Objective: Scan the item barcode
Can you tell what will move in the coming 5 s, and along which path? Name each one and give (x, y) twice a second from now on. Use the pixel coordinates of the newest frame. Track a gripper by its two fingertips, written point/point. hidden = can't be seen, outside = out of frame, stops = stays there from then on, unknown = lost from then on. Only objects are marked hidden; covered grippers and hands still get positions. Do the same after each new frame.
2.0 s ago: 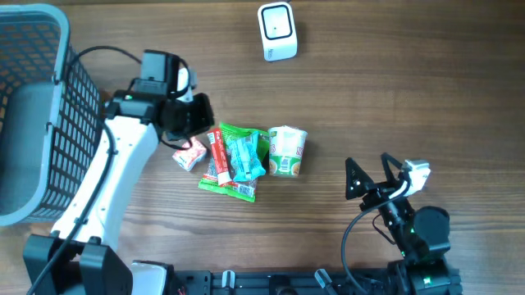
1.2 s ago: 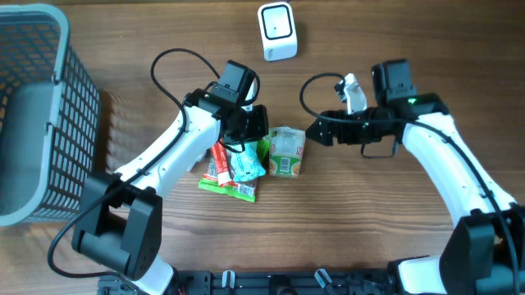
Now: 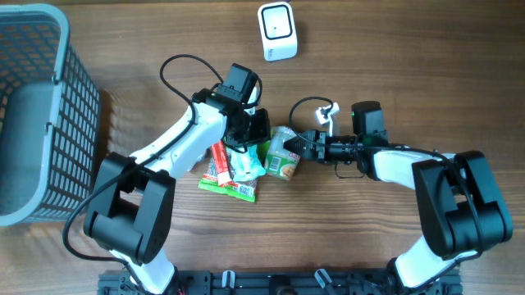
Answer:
cup of instant noodles: (283, 153) (285, 149) (277, 137) (261, 148) (281, 111) (300, 33) hidden hidden (401, 104) (399, 120) (399, 124)
robot's left gripper: (265, 139)/(269, 138) (265, 139)/(267, 139) (197, 86)/(198, 85) (127, 98)/(162, 76) stops
robot's right gripper: (285, 146)/(297, 150) (278, 144)/(290, 148) (274, 134)/(280, 135) (257, 145)/(270, 147) (274, 112)/(295, 113) (287, 5)/(315, 1) outside outside (395, 82)/(414, 80) (385, 115)/(424, 115) (303, 102)/(333, 105)

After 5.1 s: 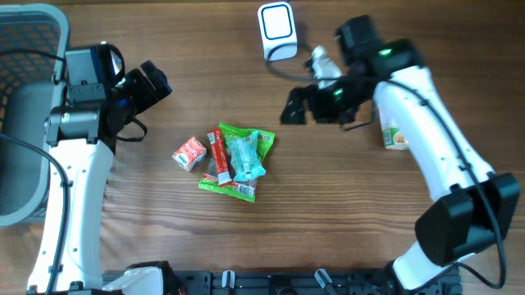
teal packet: (244, 157) (244, 157) (244, 157) (252, 159) (296, 154) (305, 155) (302, 153) (310, 151) stops
robot's right gripper: (280, 123)/(313, 122) (250, 157)/(268, 156) (247, 164)/(263, 164) (262, 157)/(263, 157) (307, 158)/(309, 157) (293, 146)/(293, 146) (291, 163)/(293, 163) (299, 134)/(299, 134) (288, 141)/(288, 141) (303, 143)/(303, 143) (307, 133)/(307, 133)

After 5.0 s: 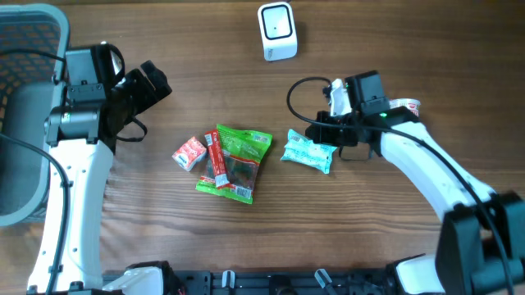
teal packet: (308, 151) (311, 146) (304, 149) (301, 150) (303, 152) (313, 152) (314, 149) (317, 149) (314, 161) (306, 103) (298, 45)
robot's right gripper: (307, 133)/(307, 133) (327, 148)/(327, 148) (320, 162)/(320, 163) (314, 152)/(314, 152) (307, 166)/(312, 167) (317, 156)/(346, 155) (325, 153)/(327, 154) (320, 155)/(321, 154) (328, 162)/(329, 161) (347, 8)/(349, 7) (297, 1)/outside

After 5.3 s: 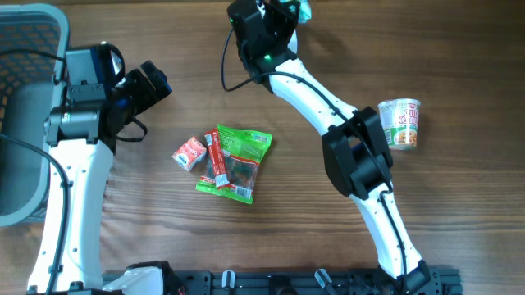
teal packet: (294, 10) (354, 110) (345, 136) (351, 133) (356, 130) stops
red stick sachet: (217, 159) (217, 159) (217, 159) (217, 159) (217, 159) (222, 161) (248, 172) (273, 184) (295, 176) (304, 93) (294, 7)
robot's right gripper: (295, 6)/(295, 5) (361, 104)/(363, 103) (332, 107)/(333, 107) (342, 152)/(345, 151) (211, 150)/(235, 139) (209, 171)/(222, 166) (223, 173)/(223, 173) (306, 185)/(306, 184) (312, 204)/(312, 203) (309, 111)/(310, 110) (303, 38)/(303, 38)

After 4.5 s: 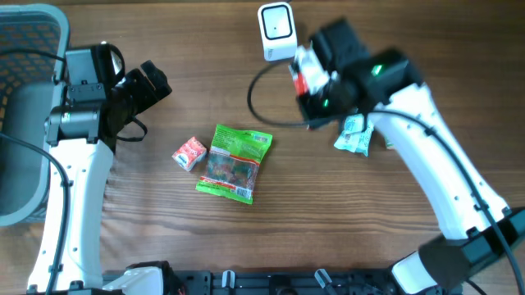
red stick sachet: (304, 93) (294, 7) (290, 22) (335, 72) (354, 124) (356, 134) stops
green snack bag: (234, 164) (234, 164) (234, 164) (234, 164) (234, 164) (234, 164) (234, 164) (236, 163) (250, 158) (261, 154) (262, 157)
robot's left gripper: (127, 100)/(163, 77) (127, 100)/(163, 77) (127, 100)/(163, 77) (127, 100)/(163, 77) (127, 100)/(163, 77) (127, 100)/(163, 77) (209, 174)/(209, 174) (215, 186)/(215, 186) (222, 163)/(226, 160) (232, 170)/(235, 168) (230, 158)/(234, 156)
robot's right gripper: (309, 111)/(310, 110) (303, 38)/(303, 38) (298, 36)/(298, 35) (336, 76)/(336, 76) (351, 144)/(378, 139) (255, 131)/(280, 116) (249, 127)/(271, 110) (243, 138)/(255, 127) (284, 142)/(292, 138) (262, 146)/(284, 135) (259, 137)/(283, 126)

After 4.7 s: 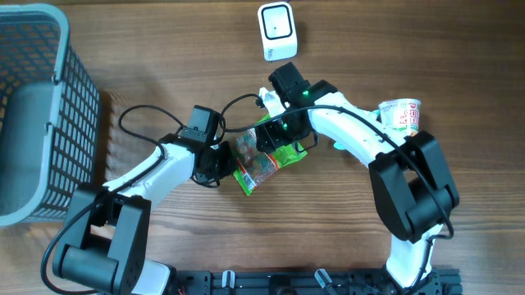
green snack bag: (263, 154) (261, 159) (259, 164) (266, 155) (272, 156) (289, 127) (333, 43) (284, 16) (288, 18) (310, 86) (331, 153)
robot's left gripper: (232, 169)/(234, 168) (230, 159)/(233, 158) (229, 161)/(232, 160) (229, 160)/(230, 159) (162, 124)/(178, 113) (139, 138)/(172, 114) stops
robot's right gripper: (258, 147)/(279, 138) (260, 138)/(285, 127) (245, 159)/(268, 155) (249, 162)/(249, 162) (282, 154)/(282, 154) (281, 153)/(281, 153) (334, 48)/(334, 47) (280, 12)/(280, 12) (286, 15)/(286, 14) (337, 119)/(337, 119) (317, 114)/(355, 102)

